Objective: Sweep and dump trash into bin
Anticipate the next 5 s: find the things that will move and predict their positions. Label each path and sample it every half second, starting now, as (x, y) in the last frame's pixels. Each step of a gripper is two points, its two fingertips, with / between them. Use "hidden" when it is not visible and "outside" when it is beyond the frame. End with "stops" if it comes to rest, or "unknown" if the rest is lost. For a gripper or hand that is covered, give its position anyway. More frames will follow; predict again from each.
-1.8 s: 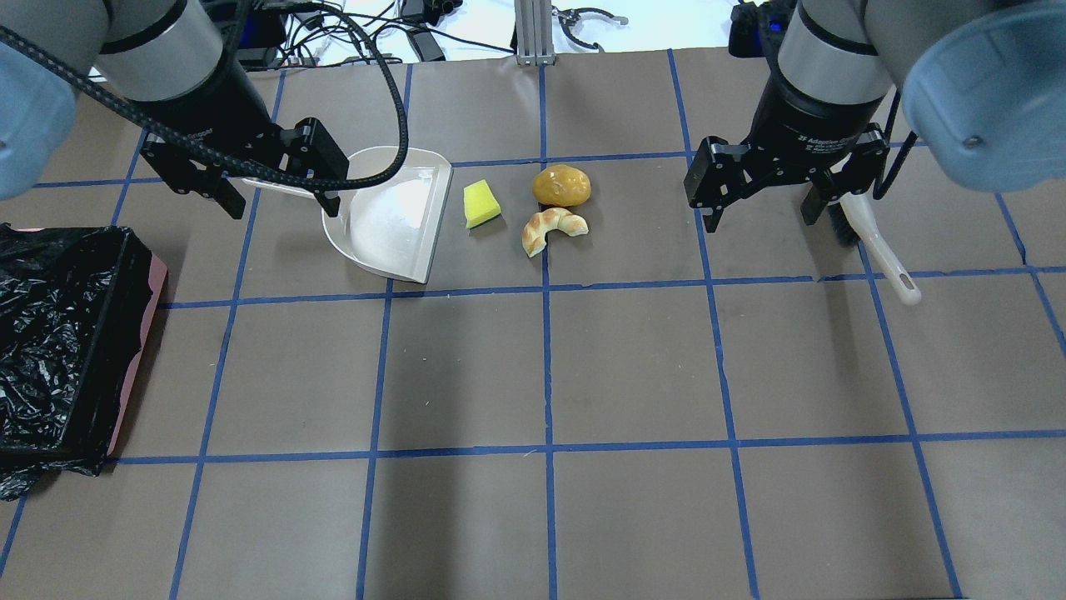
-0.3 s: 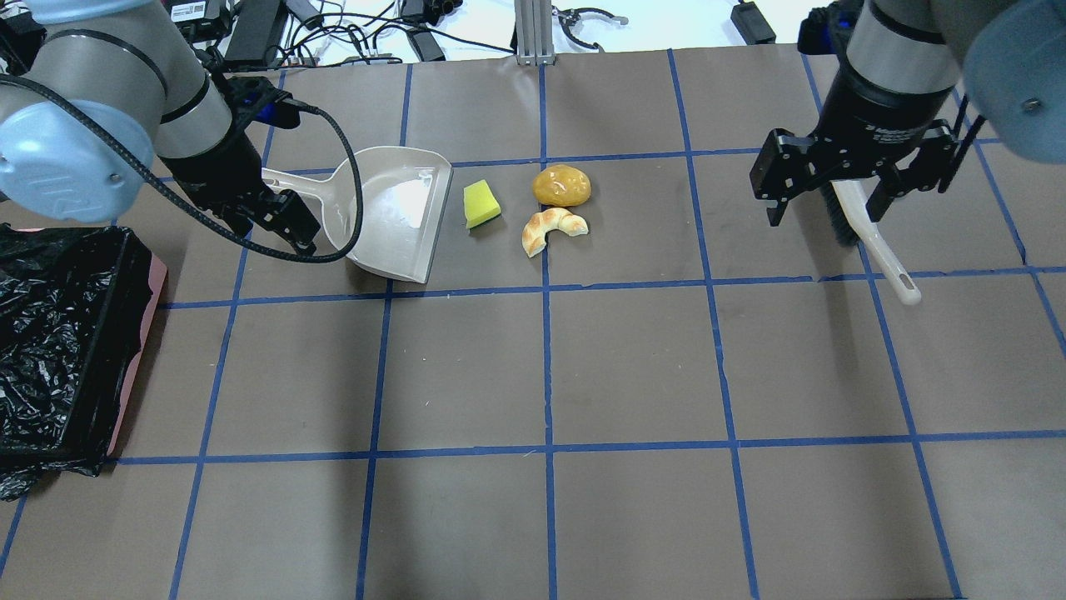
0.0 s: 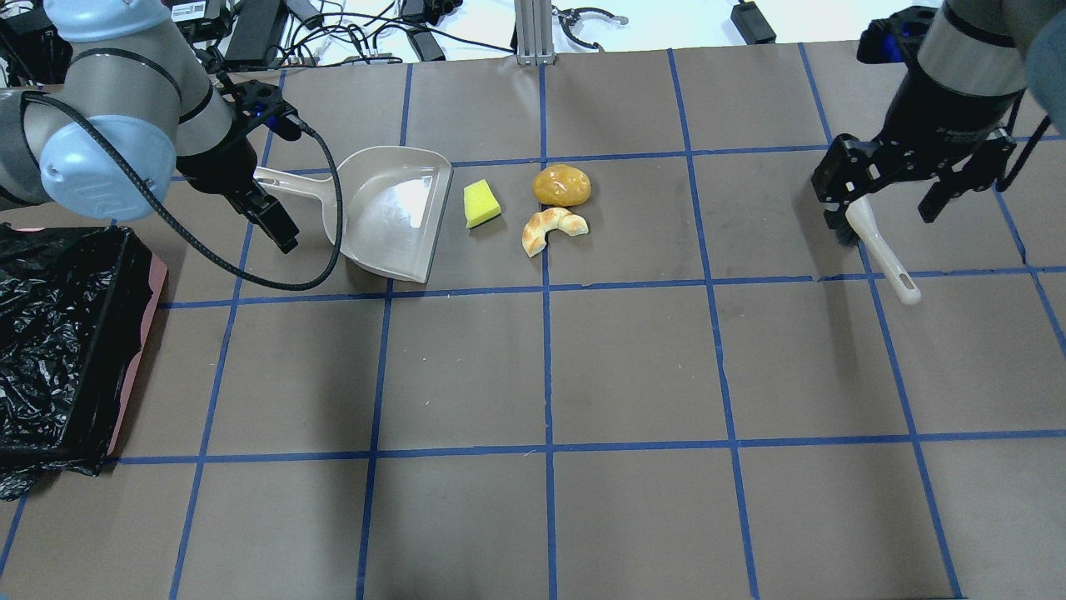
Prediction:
white hand brush with black bristles: (861, 218) (861, 218) (861, 218) (861, 218) (861, 218) (861, 218) (861, 216) (858, 201) (850, 185) (805, 178) (743, 188)
robot's left gripper: (252, 214)/(294, 249) (271, 181)/(282, 232) (298, 171)/(288, 222) (304, 156)/(288, 207) (301, 165)/(287, 214) (285, 168)/(274, 217) (286, 174)/(278, 220) (288, 181)/(282, 214) (288, 188)/(285, 205) stops
robot's right gripper: (823, 229)/(909, 225) (853, 254)/(930, 245) (876, 269)/(946, 259) (870, 288)/(932, 276) (863, 300)/(919, 289) (865, 304)/(910, 295) (872, 301)/(905, 295) (877, 290)/(894, 287) (870, 268)/(887, 266) (817, 255)/(836, 254) (735, 266)/(754, 266)

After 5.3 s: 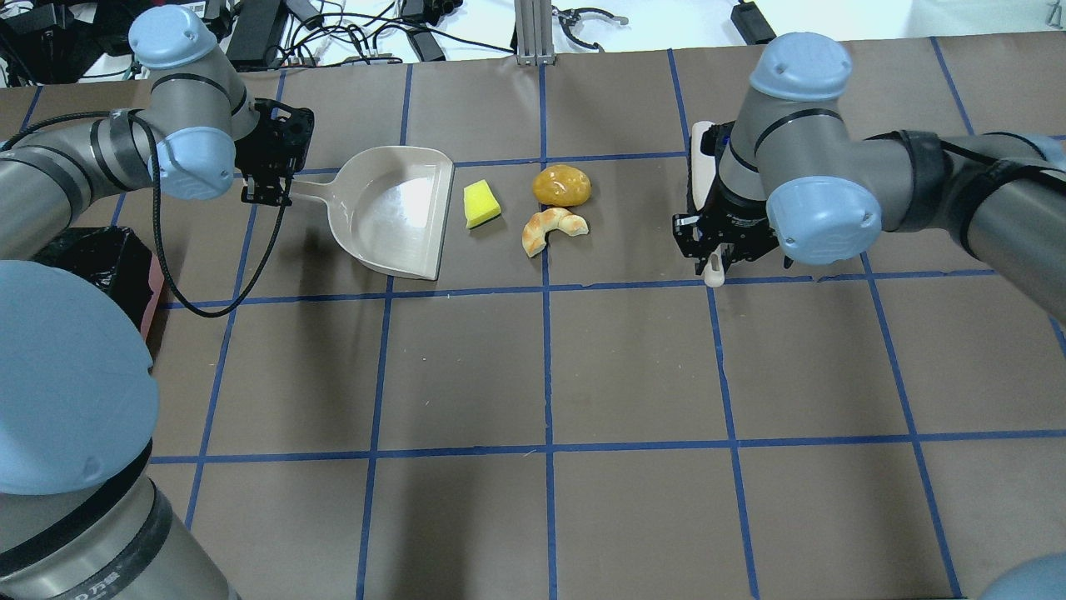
white hand brush with black bristles: (706, 198) (665, 221) (625, 243) (608, 244) (591, 241) (575, 232) (550, 233) (515, 232) (480, 230) (449, 233) (433, 232)
round orange-brown bun: (561, 185) (561, 185) (561, 185) (561, 185) (559, 184) (548, 183) (530, 182) hidden hidden (471, 158) (465, 156)
croissant: (551, 230) (551, 230) (551, 230) (551, 230) (549, 229) (540, 228) (523, 232) hidden hidden hidden hidden
robot's right gripper: (694, 276)/(712, 278) (638, 301)/(657, 303) (602, 328)/(621, 330) (587, 333)/(606, 336) (569, 311)/(587, 313) (556, 309)/(574, 312) (525, 308)/(543, 311) (483, 304)/(500, 309) (440, 299)/(457, 305) (404, 299)/(421, 306) (377, 296)/(393, 303)

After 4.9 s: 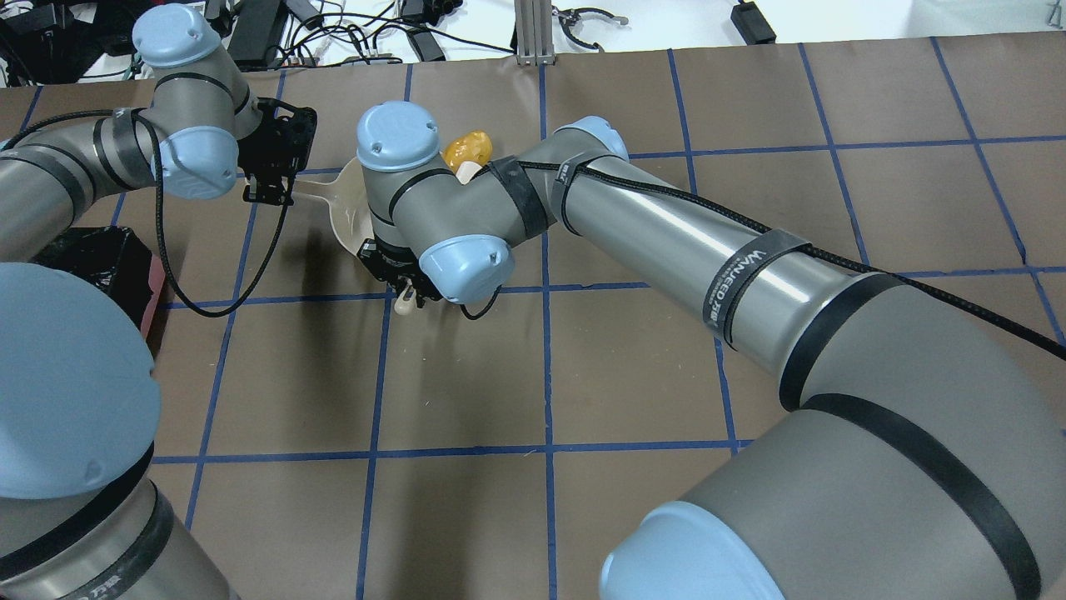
white hand brush with black bristles: (440, 232) (410, 233) (416, 214) (443, 195) (495, 177) (496, 178) (489, 177) (476, 182) (459, 198) (436, 211) (427, 210)
yellow sponge piece: hidden hidden hidden (405, 187) (405, 187) (405, 187) (405, 187) (403, 187) (390, 191) (379, 193) (376, 193)
round orange-brown bun: (466, 153) (462, 167) hidden hidden (466, 170) (466, 170) (461, 169) (449, 170) hidden hidden hidden
robot's right gripper: (383, 296)/(399, 303) (356, 296)/(372, 305) (360, 286)/(377, 295) (428, 270)/(447, 275) (482, 263)/(501, 264) (487, 258)/(505, 258) (484, 254)/(502, 255) (466, 258)/(483, 260) (435, 267)/(452, 270) (405, 283)/(422, 287) (392, 279)/(409, 284)

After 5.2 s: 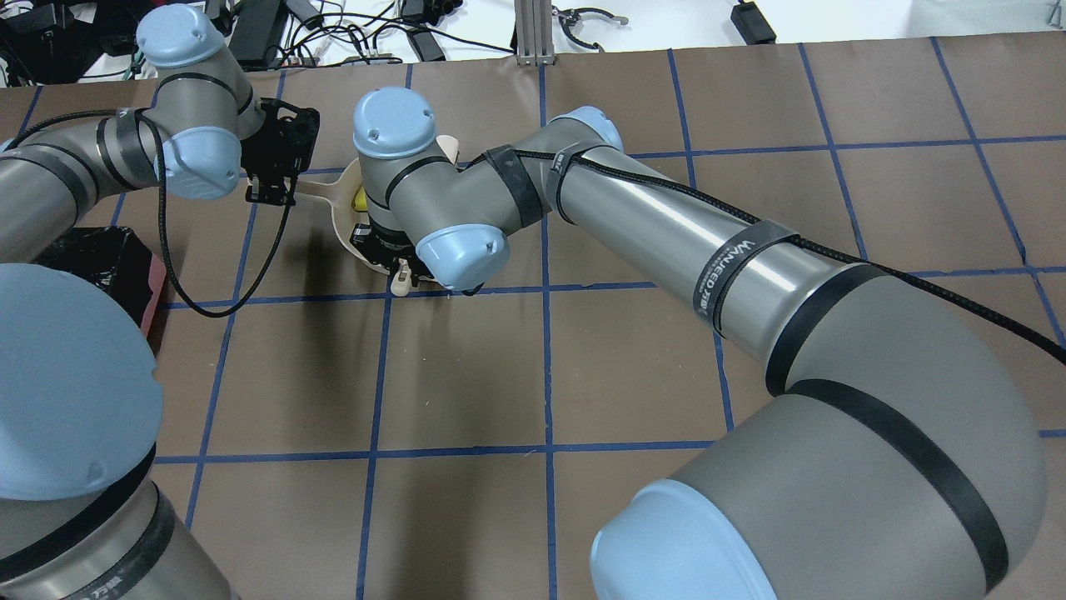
white dustpan: (383, 210) (383, 210) (383, 210) (383, 210) (364, 207) (314, 199) (236, 212) (108, 255) (19, 299) (5, 295) (3, 282)
white hand brush with black bristles: (425, 208) (490, 167) (584, 141) (669, 137) (739, 152) (806, 179) (834, 190) (849, 199) stops
yellow sponge piece: (375, 193) (375, 193) (375, 193) (375, 193) (356, 191) (306, 185) (234, 195) (105, 234) hidden hidden hidden
round orange-brown bun: hidden (413, 178) (413, 178) (413, 178) (395, 175) (348, 165) (276, 173) (153, 214) (46, 256) hidden hidden
croissant: hidden (395, 237) (395, 237) (395, 237) (377, 234) (329, 228) (254, 243) (122, 288) (23, 318) hidden hidden
robot's left gripper: (298, 189)/(293, 206) (297, 189)/(293, 206) (298, 189)/(293, 206) (298, 189)/(294, 206) (283, 183)/(279, 201) (220, 185)/(216, 203) (140, 194)/(134, 214) outside outside outside outside
robot's right gripper: (400, 276)/(417, 280) (470, 242)/(488, 245) (567, 231)/(587, 233) (682, 218)/(702, 218) (767, 233)/(786, 233) (812, 260)/(830, 259) (842, 272)/(860, 271) (860, 281)/(878, 281) stops

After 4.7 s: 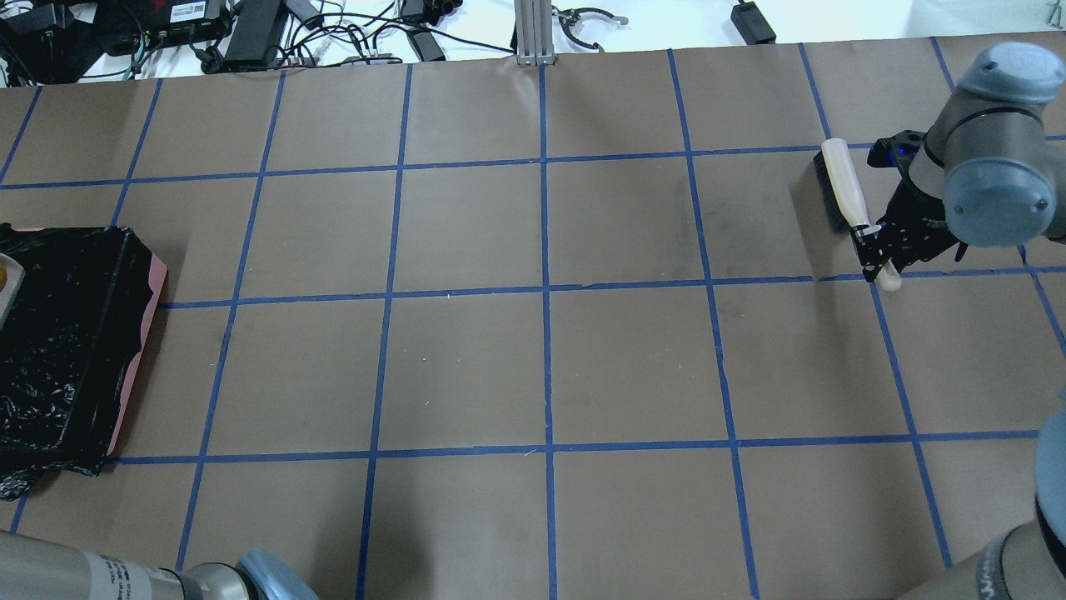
white dustpan: (5, 283) (2, 280) (7, 267) (14, 247) (98, 206) (204, 186) (292, 194) (346, 199) (369, 204) stops
robot's left gripper: outside outside outside outside outside (122, 175)/(116, 196) (213, 188)/(209, 207) (261, 192)/(258, 209) (285, 195)/(282, 212) (283, 198)/(280, 214) (287, 187)/(281, 218)
robot's right gripper: (859, 286)/(877, 285) (859, 286)/(877, 285) (855, 285)/(882, 284) (845, 282)/(897, 280) (847, 270)/(910, 268) (845, 236)/(912, 235) (771, 225)/(851, 227) (733, 222)/(820, 219) stops

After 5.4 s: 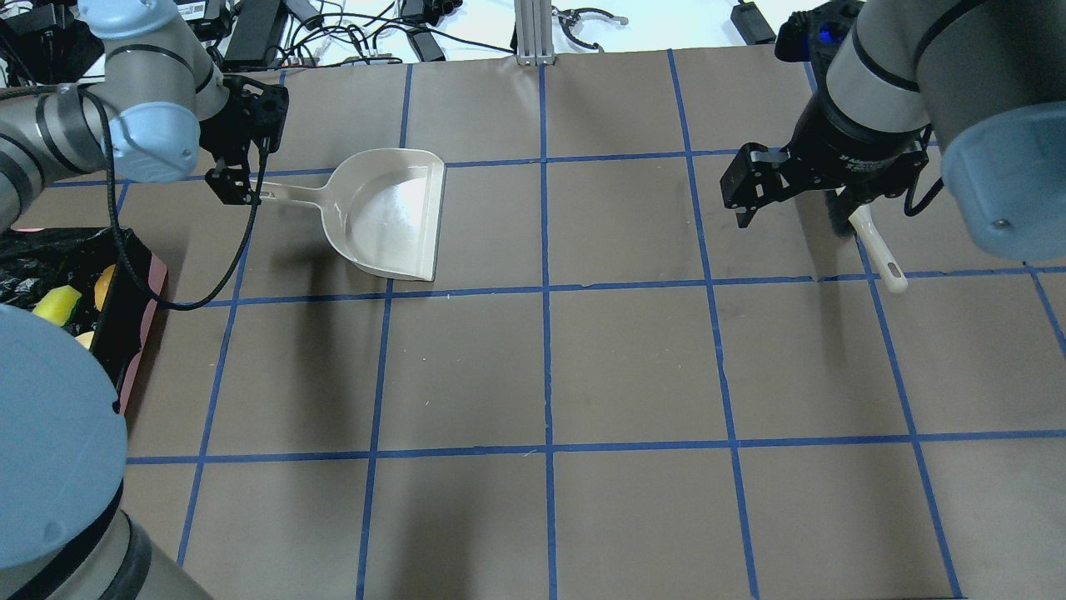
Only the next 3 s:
robot's left gripper: (269, 153)/(259, 204) (240, 137)/(234, 193) (225, 133)/(248, 187) (239, 153)/(303, 183) (268, 199)/(350, 200) (265, 214)/(351, 207) (263, 216)/(349, 209)

